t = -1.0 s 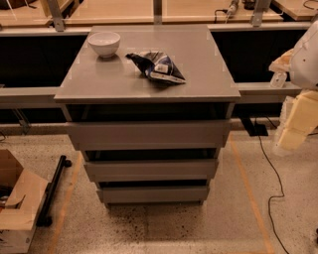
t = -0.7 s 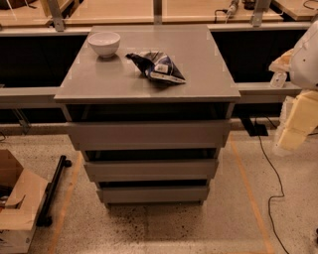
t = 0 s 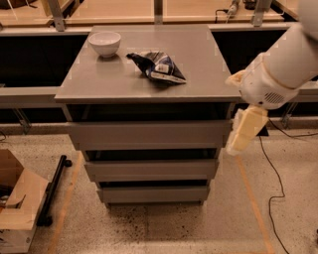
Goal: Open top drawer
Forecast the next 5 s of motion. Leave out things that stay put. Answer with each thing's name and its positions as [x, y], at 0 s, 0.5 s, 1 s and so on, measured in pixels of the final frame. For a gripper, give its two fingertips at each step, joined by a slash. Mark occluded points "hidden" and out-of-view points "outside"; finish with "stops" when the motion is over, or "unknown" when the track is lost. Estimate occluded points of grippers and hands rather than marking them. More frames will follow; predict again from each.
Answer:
robot gripper: [226, 82]/[232, 152] [224, 86]/[229, 155] [222, 100]/[226, 168] [214, 107]/[213, 170] [210, 110]/[207, 168] [208, 110]/[204, 165] [204, 115]/[201, 169] [199, 115]/[195, 167] [195, 111]/[191, 159] [192, 112]/[188, 154] [191, 117]/[185, 148]

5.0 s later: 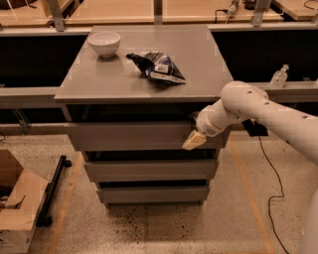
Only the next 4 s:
gray top drawer: [149, 130] [149, 133] [148, 135] [148, 137] [148, 139] [148, 141] [148, 148] [148, 156] [148, 157]
robot gripper: [191, 117]/[185, 148] [191, 121]/[187, 147] [191, 126]/[189, 146] [192, 125]/[189, 153] [193, 124]/[190, 160] [196, 127]/[192, 170] [201, 138]/[196, 182] [203, 146]/[199, 189] [201, 150]/[200, 192]

